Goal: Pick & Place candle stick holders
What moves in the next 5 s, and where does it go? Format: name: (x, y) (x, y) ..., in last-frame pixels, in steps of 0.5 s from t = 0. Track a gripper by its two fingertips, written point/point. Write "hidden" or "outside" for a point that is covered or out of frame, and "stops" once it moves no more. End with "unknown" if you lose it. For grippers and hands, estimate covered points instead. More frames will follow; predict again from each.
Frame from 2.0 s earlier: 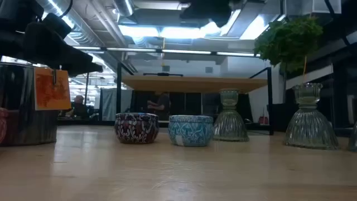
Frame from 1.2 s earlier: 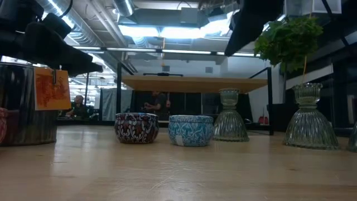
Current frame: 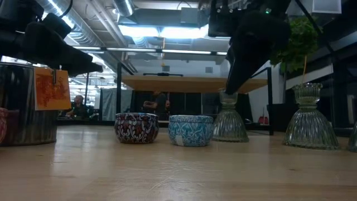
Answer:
ribbed glass candlestick holder: (230, 117) (233, 117) (243, 84) (247, 33) (242, 25) (233, 40) (232, 52) (232, 57) (232, 66) (234, 74) (234, 74)
robot's right gripper: (227, 92)/(226, 93) (232, 90)/(232, 91) (239, 49)/(238, 50) (244, 4)/(244, 5) (242, 1)/(242, 1) (231, 23)/(231, 23) (234, 38)/(234, 38) (234, 43)/(234, 43) (234, 56)/(234, 56) (234, 63)/(234, 62) (232, 63)/(233, 62)

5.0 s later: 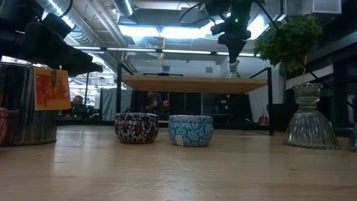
ribbed glass candlestick holder: (310, 118) (310, 118) (310, 118) (310, 118) (310, 118) (310, 118) (310, 118) (310, 118) (310, 118) (315, 118) (319, 118)
robot's right gripper: (232, 63)/(233, 62) (225, 47)/(229, 46) (228, 21)/(231, 24) outside/(236, 2) outside outside outside/(315, 15) (319, 66)/(312, 70) (309, 87)/(303, 88) (314, 98)/(310, 97) (316, 97)/(314, 97)

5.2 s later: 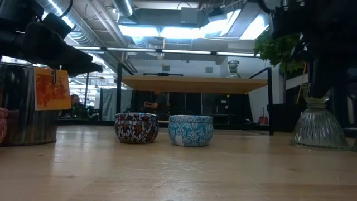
ribbed glass candlestick holder: (319, 118) (309, 80) (299, 42) (272, 32) (241, 28) (237, 45) (238, 47) (236, 57) (238, 61) (240, 66) (241, 69)
robot's right gripper: (320, 99)/(318, 99) (322, 64)/(321, 65) (296, 13)/(295, 14) outside (244, 11)/(244, 12) (240, 31)/(240, 31) (241, 35)/(241, 35) (237, 45)/(237, 45) (240, 50)/(240, 50) (240, 58)/(240, 58) (241, 59)/(241, 58)

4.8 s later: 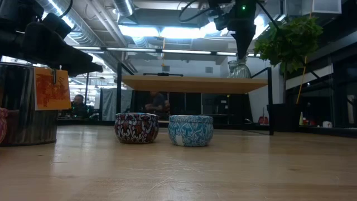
robot's right gripper: (241, 59)/(241, 58) (240, 58)/(241, 58) (240, 35)/(242, 36) (250, 42)/(250, 42) (246, 72)/(246, 72) (244, 73)/(244, 73) (238, 73)/(238, 73) (238, 75)/(238, 75) (242, 76)/(242, 76) (245, 77)/(245, 77) (242, 78)/(242, 78)

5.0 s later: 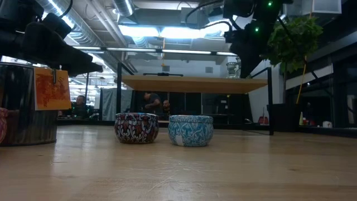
robot's right gripper: (242, 78)/(242, 78) (240, 42)/(240, 42) (253, 4)/(253, 6) outside outside outside outside outside outside outside outside

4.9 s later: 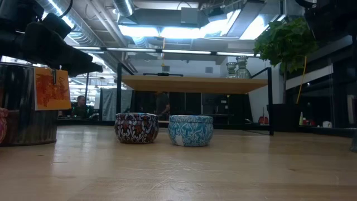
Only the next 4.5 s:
ribbed glass candlestick holder: (355, 140) (355, 138) (355, 130) (347, 91) (325, 71) (268, 50) (245, 46) (245, 52) (250, 60) (251, 62)
robot's right gripper: outside outside outside outside (331, 40)/(331, 42) (271, 23)/(272, 24) (250, 27)/(250, 27) (251, 38)/(251, 37) (254, 45)/(254, 45) (255, 48)/(254, 47)

